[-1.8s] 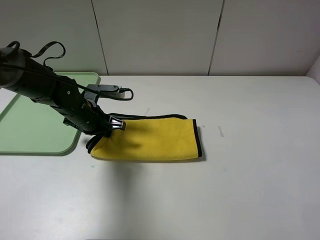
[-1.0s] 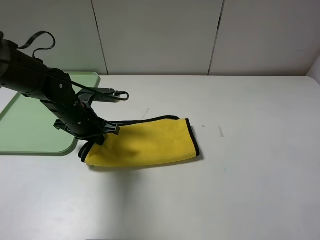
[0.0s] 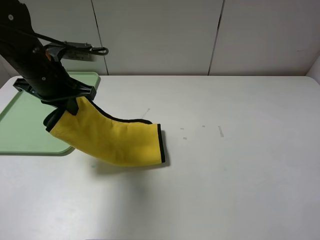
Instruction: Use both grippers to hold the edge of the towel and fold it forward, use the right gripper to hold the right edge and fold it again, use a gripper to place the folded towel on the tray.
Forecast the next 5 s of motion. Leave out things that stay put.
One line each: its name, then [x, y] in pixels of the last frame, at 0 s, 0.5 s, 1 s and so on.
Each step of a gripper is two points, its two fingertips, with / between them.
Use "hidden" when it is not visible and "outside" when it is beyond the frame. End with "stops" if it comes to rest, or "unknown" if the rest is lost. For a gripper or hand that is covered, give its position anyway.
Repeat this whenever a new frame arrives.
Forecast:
yellow towel with black trim: [107, 136] [114, 138] [124, 141] [133, 143] stops
black robot gripper: [71, 114]/[75, 115] [91, 112]/[95, 113] [116, 122]/[120, 123] [140, 131]/[144, 132] [134, 125]/[150, 131] [128, 120]/[156, 129] [122, 112]/[159, 124] [103, 116]/[141, 126] [97, 128]/[134, 137] [101, 141]/[136, 149] [112, 144]/[134, 150]

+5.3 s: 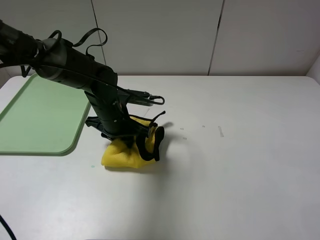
yellow towel with black trim: [133, 143] [132, 143] [111, 134] [81, 122] [55, 114] [45, 113] [47, 116] stops
black robot gripper: [123, 145]/[130, 148] [124, 145]/[128, 147] [103, 133]/[106, 134] [73, 120]/[77, 121] [49, 112]/[52, 113] [36, 110]/[43, 112] [19, 106]/[55, 111] [10, 100]/[49, 108] [1, 95]/[43, 105] [0, 99]/[32, 108] [0, 119]/[17, 127]

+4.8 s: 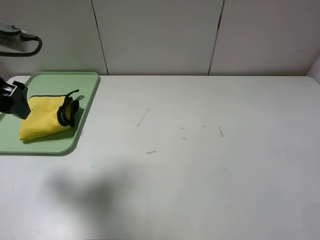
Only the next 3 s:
black robot gripper: [0, 110]/[25, 119] [0, 137]/[1, 145] outside outside outside outside outside

